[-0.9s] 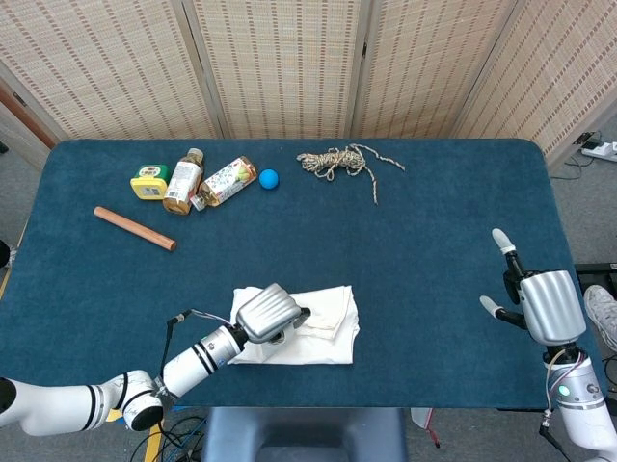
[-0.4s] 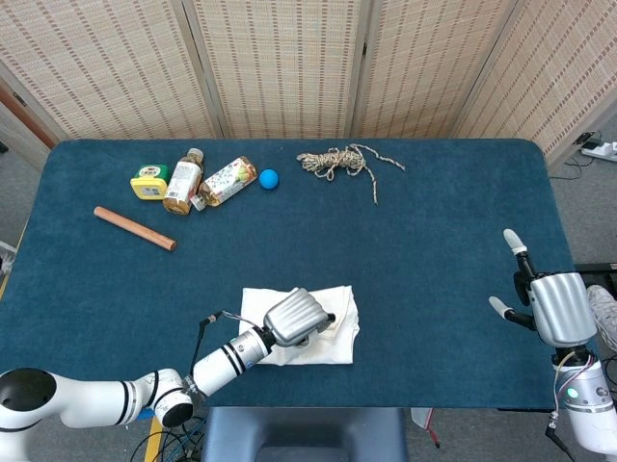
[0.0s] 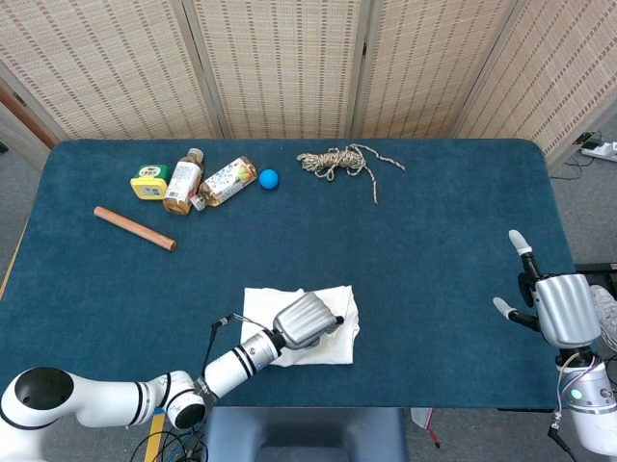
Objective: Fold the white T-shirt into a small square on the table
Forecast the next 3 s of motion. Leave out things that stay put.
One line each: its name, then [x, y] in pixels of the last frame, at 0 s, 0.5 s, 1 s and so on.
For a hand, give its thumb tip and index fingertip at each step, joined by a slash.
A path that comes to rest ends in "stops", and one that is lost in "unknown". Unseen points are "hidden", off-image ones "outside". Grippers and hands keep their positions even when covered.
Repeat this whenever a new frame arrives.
left robot hand: [323, 338]/[336, 325] [328, 336]/[363, 295] [330, 327]/[367, 284] [308, 329]/[345, 288] [296, 328]/[332, 285] [317, 297]/[343, 246] [276, 281]/[293, 227]
right robot hand: [495, 299]/[512, 232] [496, 298]/[513, 230] [496, 295]/[515, 228] [494, 297]/[514, 229] [495, 297]/[514, 230] [502, 297]/[524, 229] [503, 296]/[526, 227]

